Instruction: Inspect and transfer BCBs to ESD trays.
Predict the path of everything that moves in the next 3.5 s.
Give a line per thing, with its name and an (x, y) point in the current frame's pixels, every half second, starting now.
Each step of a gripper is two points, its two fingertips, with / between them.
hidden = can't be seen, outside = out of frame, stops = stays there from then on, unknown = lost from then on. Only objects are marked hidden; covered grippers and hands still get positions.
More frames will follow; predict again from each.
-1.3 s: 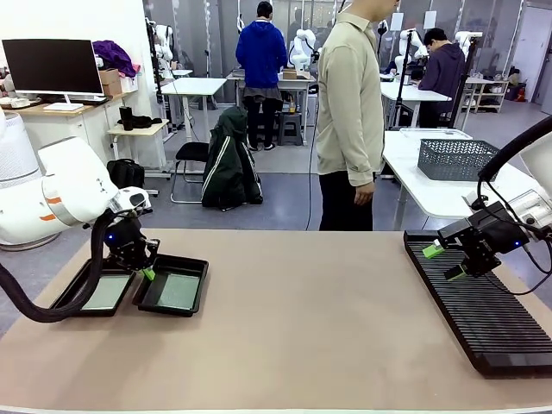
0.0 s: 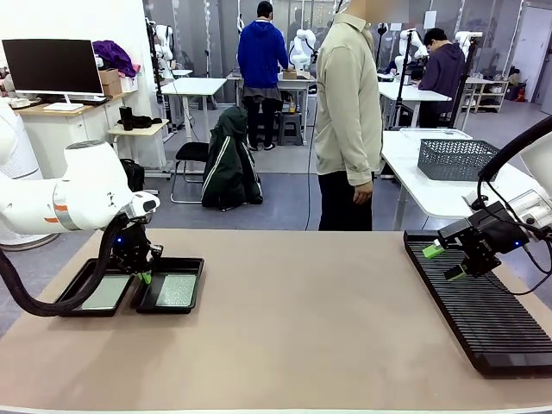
robot's left gripper: (146, 281)/(145, 281) (146, 282)/(145, 282) (153, 281)/(138, 282) (161, 274)/(132, 277) (164, 261)/(128, 265) (158, 249)/(121, 250) (156, 242)/(118, 242) (156, 242)/(118, 242)

